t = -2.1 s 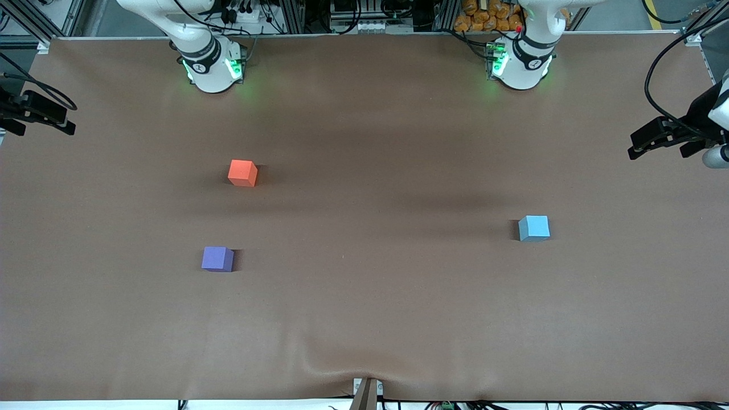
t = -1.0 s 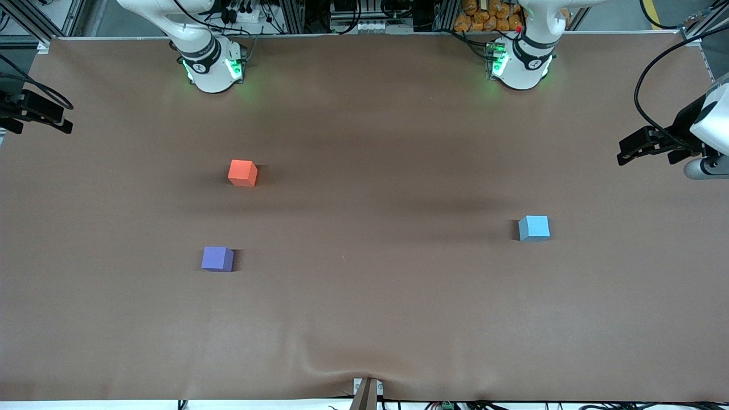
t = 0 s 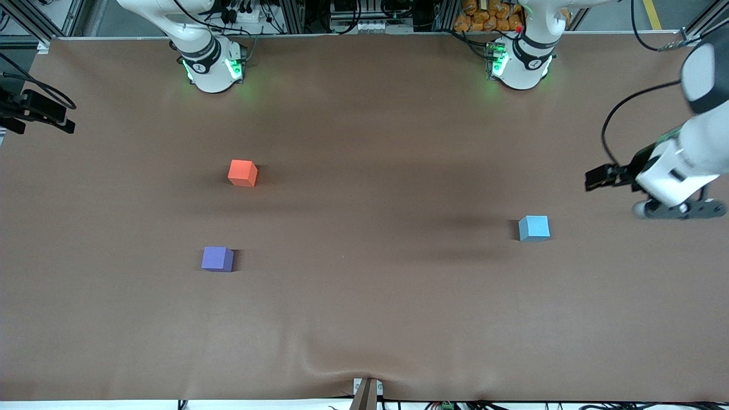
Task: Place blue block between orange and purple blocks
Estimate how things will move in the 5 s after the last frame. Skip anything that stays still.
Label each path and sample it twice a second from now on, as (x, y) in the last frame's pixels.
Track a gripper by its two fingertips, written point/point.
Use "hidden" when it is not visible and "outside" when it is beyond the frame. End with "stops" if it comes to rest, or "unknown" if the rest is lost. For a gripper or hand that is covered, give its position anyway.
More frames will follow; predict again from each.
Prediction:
light blue block: (534, 228) (534, 228) (534, 228) (534, 228) (534, 228) (524, 229) (475, 230) (418, 220) (361, 209) (317, 202) (315, 206)
robot's left gripper: (588, 188)/(630, 188) (553, 216)/(589, 215) (533, 222)/(565, 221) (524, 226)/(554, 226) (522, 229)/(549, 227) (521, 230)/(538, 230) (462, 225)/(480, 227) (380, 205)/(398, 209) (325, 193)/(343, 196) (307, 196)/(324, 199) (303, 197)/(328, 200)

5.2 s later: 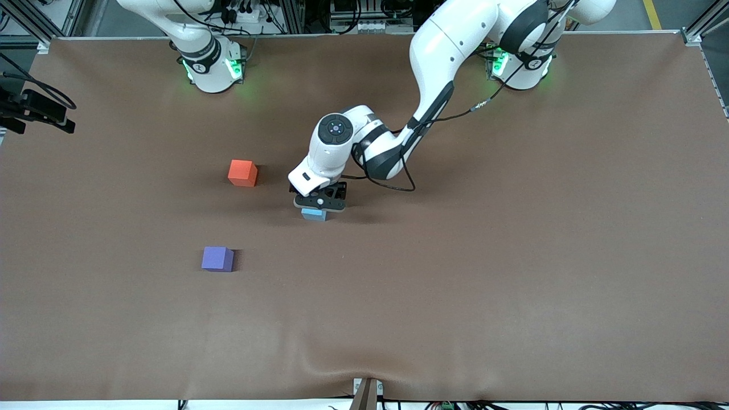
light blue block: (314, 207) (314, 207) (314, 207) (314, 207) (314, 207) (314, 207) (314, 207) (314, 207) (313, 209) (308, 213) (284, 216)
robot's left gripper: (299, 196)/(329, 199) (321, 208)/(356, 209) (458, 213)/(500, 208) (587, 188)/(634, 183) (619, 151)/(666, 144) (630, 138)/(677, 130) (633, 127)/(681, 122) (623, 130)/(672, 126) (619, 130)/(667, 125) (631, 131)/(679, 124) (646, 132)/(693, 124)
robot's right gripper: (26, 129)/(72, 129) (25, 129)/(71, 129) (25, 129)/(71, 129) (33, 132)/(78, 130) (58, 148)/(100, 146) (125, 174)/(164, 168) (223, 207)/(256, 208) (278, 202)/(308, 205) (300, 204)/(328, 207) (305, 205)/(327, 206) (265, 214)/(283, 216)

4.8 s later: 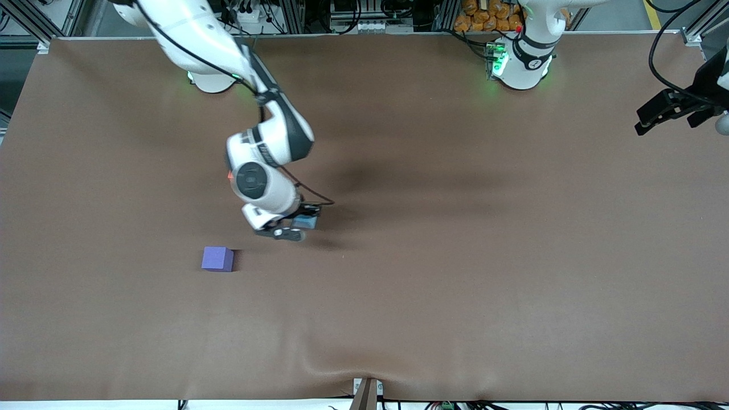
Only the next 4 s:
light blue block: (304, 216) (246, 215) (224, 216) (222, 220) (225, 220) stops
robot's left gripper: (640, 131)/(688, 124) (646, 133)/(693, 124) (644, 133)/(692, 124) (644, 132)/(692, 124) (645, 132)/(692, 124) (645, 132)/(693, 124) (649, 132)/(696, 124) (644, 128)/(693, 121) (626, 119)/(676, 114)
robot's right gripper: (295, 211)/(313, 214) (215, 210)/(233, 212) (217, 215)/(235, 216) (213, 217)/(230, 218) (213, 216)/(235, 217) (206, 218)/(235, 220) (156, 207)/(188, 207) (82, 163)/(122, 160) (45, 141)/(86, 142)

